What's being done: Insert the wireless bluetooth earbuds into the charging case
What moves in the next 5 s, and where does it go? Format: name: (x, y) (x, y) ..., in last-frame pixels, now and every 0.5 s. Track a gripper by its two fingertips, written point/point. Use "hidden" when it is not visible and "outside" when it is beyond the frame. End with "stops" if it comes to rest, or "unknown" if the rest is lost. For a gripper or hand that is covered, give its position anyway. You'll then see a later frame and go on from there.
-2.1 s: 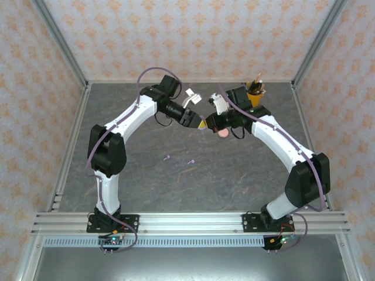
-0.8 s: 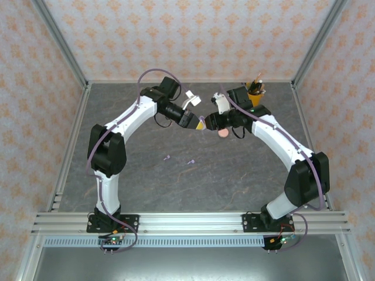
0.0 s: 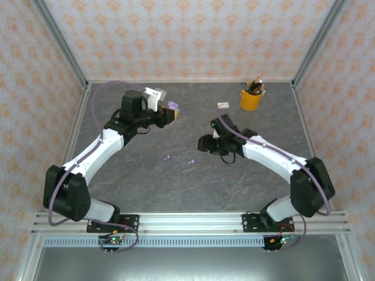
purple charging case: (173, 108) (162, 107) stops
robot's left gripper: (174, 111)/(177, 112) (162, 109)/(166, 110) stops
robot's right gripper: (201, 146)/(211, 148) (195, 153)/(206, 155) (190, 151)/(201, 153) (188, 150)/(199, 151) (189, 155)/(200, 156) (188, 160)/(199, 161) (195, 164)/(206, 164) (193, 159)/(204, 157) (188, 159)/(199, 158) stops

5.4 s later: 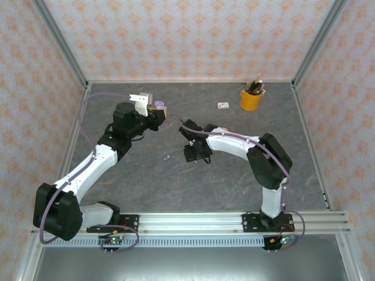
robot's right gripper: (190, 158)/(200, 155) (191, 160)/(199, 158) (192, 159)/(198, 157) (192, 159)/(197, 157) (192, 159)/(196, 158) (192, 160)/(197, 158) (194, 161)/(197, 159) (196, 161)/(197, 160) (198, 152)/(199, 152) (199, 160)/(201, 160) (198, 164)/(204, 163)

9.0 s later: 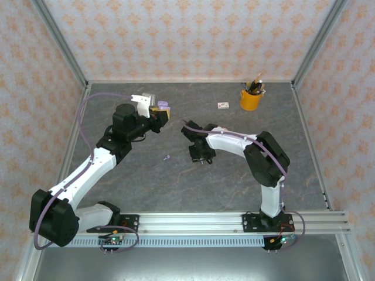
purple charging case: (163, 107) (163, 107) (163, 107) (163, 107) (163, 107) (168, 109) (174, 117) (176, 116) (181, 112) (184, 110) (184, 109)
robot's left gripper: (165, 110)/(168, 111) (165, 110)/(168, 111) (165, 110)/(168, 111) (165, 110)/(168, 111) (165, 110)/(168, 111) (169, 110)/(172, 112) (175, 121)/(178, 123) (176, 119)/(179, 122) (181, 115)/(184, 118) (185, 112)/(188, 116) (186, 110)/(188, 114)
robot's right gripper: (197, 159)/(204, 157) (198, 158)/(204, 157) (199, 160)/(206, 159) (199, 160)/(205, 159) (200, 160)/(204, 159) (203, 158)/(205, 158) (205, 153)/(207, 153) (210, 136)/(212, 136) (209, 106)/(211, 107) (203, 98)/(205, 98) (198, 103)/(199, 102)

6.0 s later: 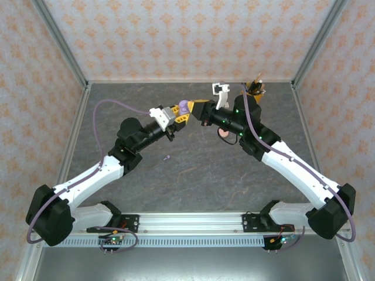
purple charging case: (183, 108) (183, 108) (182, 108) (183, 107) (183, 107) (178, 104) (159, 93) (140, 89) (134, 89) (131, 89) (131, 89)
purple earbud: (187, 105) (187, 105) (183, 107) (183, 107) (184, 107) (180, 104) (160, 93) (142, 88) (136, 88) (133, 88) (133, 88)
robot's left gripper: (185, 109)/(188, 113) (185, 109)/(188, 113) (184, 110)/(187, 114) (184, 110)/(187, 114) (184, 109)/(187, 113) (181, 105)/(184, 109) (158, 93)/(162, 95) (140, 90)/(145, 90) (134, 91)/(139, 91) stops
robot's right gripper: (190, 104)/(191, 103) (189, 103)/(191, 103) (185, 107)/(186, 106) (183, 110)/(188, 108) (188, 109)/(198, 105) (198, 101)/(209, 99) (188, 133)/(199, 136) (171, 152)/(183, 153) (165, 155)/(177, 155) stops

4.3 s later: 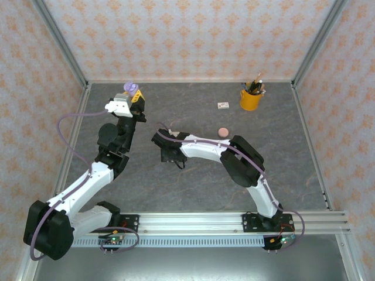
robot's right gripper: (167, 157)/(179, 156) (168, 157)/(178, 157) (166, 156)/(175, 156) (167, 157)/(174, 157) (169, 158)/(173, 157) (171, 164)/(178, 160) (170, 160)/(179, 159) stops

